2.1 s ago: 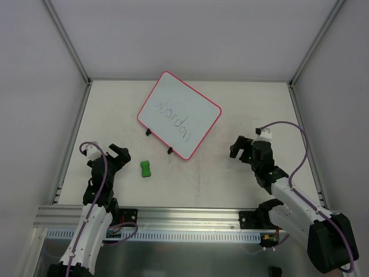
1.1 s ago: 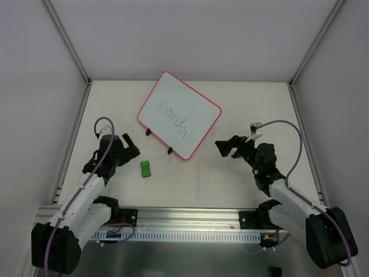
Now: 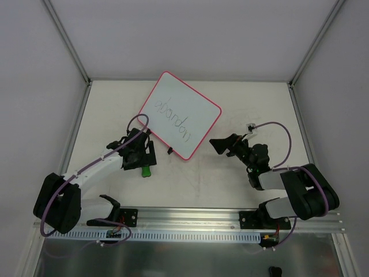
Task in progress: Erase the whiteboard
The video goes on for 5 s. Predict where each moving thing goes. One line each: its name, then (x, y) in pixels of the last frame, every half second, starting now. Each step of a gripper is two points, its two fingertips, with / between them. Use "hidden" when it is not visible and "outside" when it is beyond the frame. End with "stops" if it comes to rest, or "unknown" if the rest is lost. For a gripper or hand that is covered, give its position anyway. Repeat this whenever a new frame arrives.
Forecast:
green bone-shaped eraser: (146, 168) (146, 168) (145, 169) (144, 166) (143, 148) (147, 121) (144, 116) (142, 113) (143, 108) (146, 105) (149, 106)
robot's left gripper: (137, 167)/(154, 163) (138, 167)/(153, 165) (142, 168)/(149, 167) (143, 167)/(149, 166) (139, 144)/(144, 142) (147, 118)/(151, 117) (140, 112)/(144, 110) (140, 113)/(144, 111) (141, 105)/(145, 104) (145, 103)/(149, 103) (149, 104)/(152, 104)
robot's right gripper: (211, 139)/(221, 139) (211, 139)/(221, 139) (211, 139)/(221, 138) (212, 138)/(221, 138) (213, 138)/(222, 137) (212, 135)/(220, 131) (208, 129)/(215, 129) (206, 120)/(209, 120) (206, 120)/(206, 120) stops

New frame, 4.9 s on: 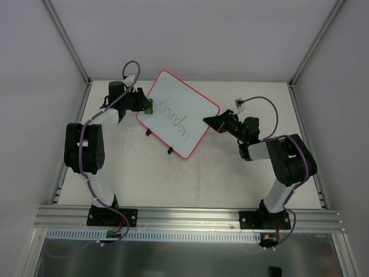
green bone-shaped eraser: (149, 106) (152, 102) (165, 101) (178, 104) (154, 104) (157, 111) (177, 115) (190, 120) (171, 127) (168, 128) (179, 132)
robot's left gripper: (148, 103)/(152, 103) (152, 98)/(156, 99) (167, 99)/(171, 100) (177, 100)/(180, 102) (154, 101)/(158, 102) (158, 109)/(162, 110) (177, 112)/(181, 114) (192, 117)/(195, 119) (170, 124)/(174, 125) (168, 126)/(172, 127) (183, 133)/(187, 135)

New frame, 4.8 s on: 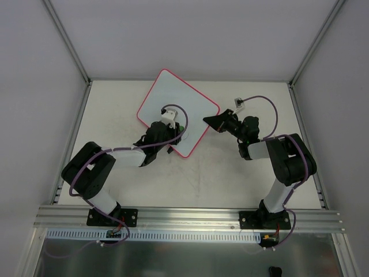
green bone-shaped eraser: (179, 133) (178, 131) (176, 129) (182, 126) (194, 124) (201, 111) (195, 100) (167, 102) (136, 112) (125, 137) (126, 152)
robot's left gripper: (179, 131)/(183, 132) (189, 137)/(193, 139) (179, 127)/(183, 128) (178, 123)/(182, 124) (197, 121)/(201, 123) (201, 108)/(205, 110) (197, 98)/(201, 100) (160, 92)/(164, 92) (134, 104)/(138, 102) (126, 142)/(129, 139) (124, 154)/(128, 150)

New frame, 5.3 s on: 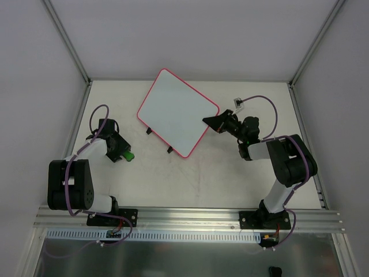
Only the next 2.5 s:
robot's left gripper: (123, 157)/(130, 150) (119, 148)/(132, 136) (118, 146)/(132, 134) (119, 146)/(132, 137) (121, 154)/(136, 149) (123, 155)/(138, 152)
robot's right gripper: (204, 119)/(204, 119) (202, 122)/(203, 122) (201, 125)/(207, 125) (215, 129)/(222, 127) (229, 140)/(243, 139) (230, 156)/(245, 156)

